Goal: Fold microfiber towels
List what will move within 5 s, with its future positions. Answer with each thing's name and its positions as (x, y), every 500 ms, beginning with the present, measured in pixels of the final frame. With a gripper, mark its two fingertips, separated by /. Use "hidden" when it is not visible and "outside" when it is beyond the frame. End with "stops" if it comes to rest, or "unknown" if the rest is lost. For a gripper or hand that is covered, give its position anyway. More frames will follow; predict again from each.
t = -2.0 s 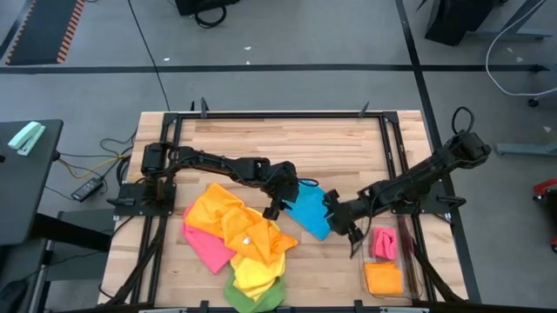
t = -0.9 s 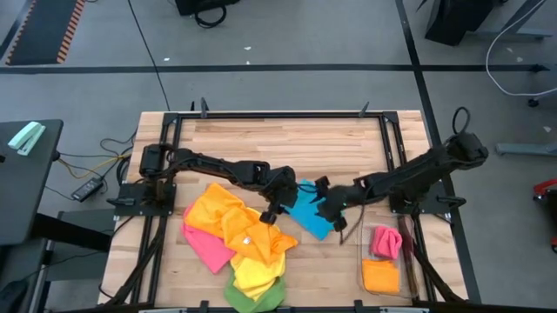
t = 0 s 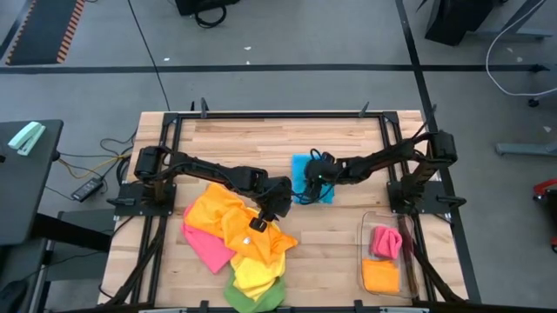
blue microfiber towel: (312, 179) (312, 179) (312, 179) (312, 182) (311, 193) (309, 204) (306, 202) (305, 199) stops
robot's left gripper: (281, 216)/(278, 221) (278, 215)/(275, 220) (280, 214)/(278, 219) (281, 214)/(279, 218) (285, 214)/(282, 218) (294, 211)/(293, 213) (299, 204)/(299, 206) (293, 209)/(293, 210) stops
robot's right gripper: (305, 180)/(309, 171) (308, 197)/(307, 186) (311, 204)/(308, 193) (312, 200)/(311, 195) (310, 223)/(310, 222) (310, 225)/(310, 225) (307, 219)/(307, 218) (303, 212)/(303, 211) (303, 198)/(303, 197) (299, 195)/(299, 193) (299, 188)/(300, 181)

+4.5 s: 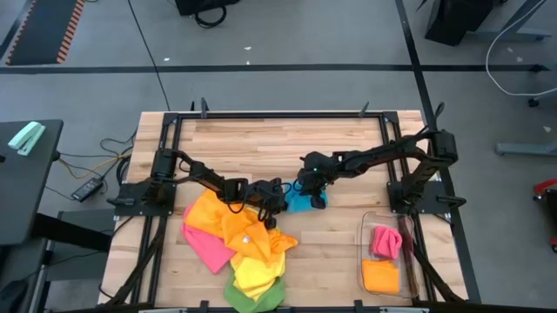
robot's left gripper: (292, 209)/(292, 210) (292, 209)/(292, 210) (292, 208)/(292, 210) (291, 205)/(291, 206) (290, 205)/(290, 206) (288, 201)/(288, 202) (286, 206)/(286, 207) (292, 190)/(292, 192) stops
robot's right gripper: (299, 195)/(299, 193) (299, 188)/(300, 181) (301, 187)/(301, 179) (299, 198)/(298, 191) (303, 194)/(302, 187) (307, 193)/(307, 186) (306, 192)/(306, 184) (304, 195)/(305, 188) (302, 195)/(303, 188) (302, 194)/(306, 181) (303, 196)/(308, 184)

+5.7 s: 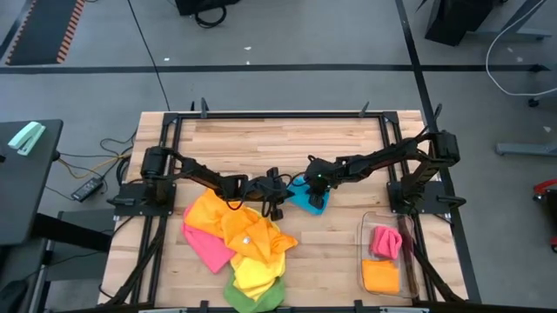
blue microfiber towel: (307, 195) (320, 214) (333, 236) (363, 263) (385, 280) (389, 280) (389, 278) stops
robot's left gripper: (295, 194)/(295, 195) (294, 198)/(294, 199) (294, 198)/(294, 199) (294, 197)/(294, 199) (294, 198)/(294, 199) (294, 198)/(294, 199) (294, 198)/(294, 199) (294, 198)/(294, 200) (294, 200)/(294, 201) (294, 204)/(294, 204) (296, 210)/(296, 211)
robot's right gripper: (307, 192)/(308, 191) (318, 208)/(318, 207) (333, 234)/(332, 233) (363, 261)/(362, 260) (386, 278)/(385, 277) (385, 272)/(384, 271) (388, 275)/(388, 274) (383, 275)/(384, 267) (385, 273)/(389, 264) (377, 262)/(380, 252) (340, 235)/(339, 224)

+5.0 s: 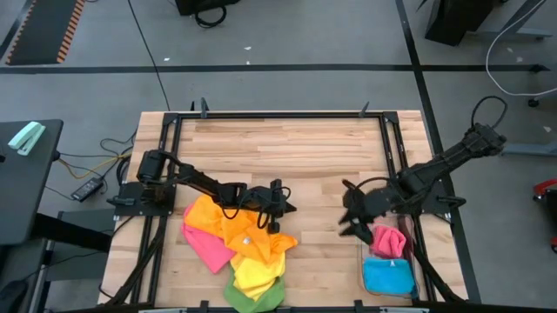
robot's right gripper: (340, 235)/(339, 224) (324, 201)/(326, 189) (323, 208)/(326, 196) (346, 230)/(351, 221) (378, 242)/(389, 236) (387, 243)/(401, 236) (385, 239)/(400, 232) (381, 239)/(396, 232) (384, 243)/(404, 233) (382, 240)/(405, 232) (382, 245)/(405, 238)

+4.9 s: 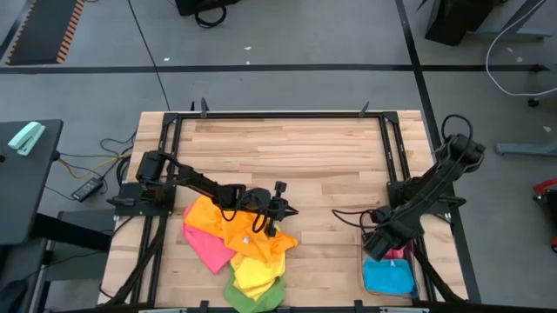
folded pink microfiber towel: (390, 243) (390, 243) (389, 242) (388, 242) (379, 233) (361, 225) (352, 227) (360, 236) (369, 239) (378, 239) (382, 239)
robot's right gripper: (381, 244)/(404, 237) (385, 244)/(401, 239) (392, 247)/(396, 246) (395, 245)/(395, 245) (377, 240)/(378, 240) (358, 224)/(358, 223) (351, 228)/(351, 227) (367, 239)/(367, 239) (377, 243)/(377, 243) (390, 238)/(391, 238) (390, 237)/(391, 237)

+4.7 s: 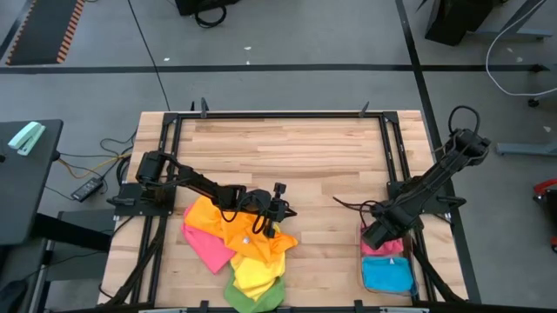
robot's left gripper: (297, 214)/(297, 214) (296, 214)/(296, 215) (296, 214)/(296, 215) (296, 214)/(296, 215) (297, 213)/(296, 214) (297, 213)/(297, 213) (285, 212)/(284, 213) (275, 219)/(274, 221) (267, 228)/(267, 229) (260, 240)/(258, 246) (254, 246)/(251, 254)
robot's right gripper: (392, 238)/(392, 238) (390, 238)/(392, 238) (395, 237)/(404, 233) (379, 235)/(388, 232) (371, 232)/(378, 228) (338, 214)/(342, 206) (325, 194)/(330, 186) (317, 198)/(321, 190) (311, 208)/(314, 199) (308, 213)/(308, 203) (304, 206)/(304, 197)

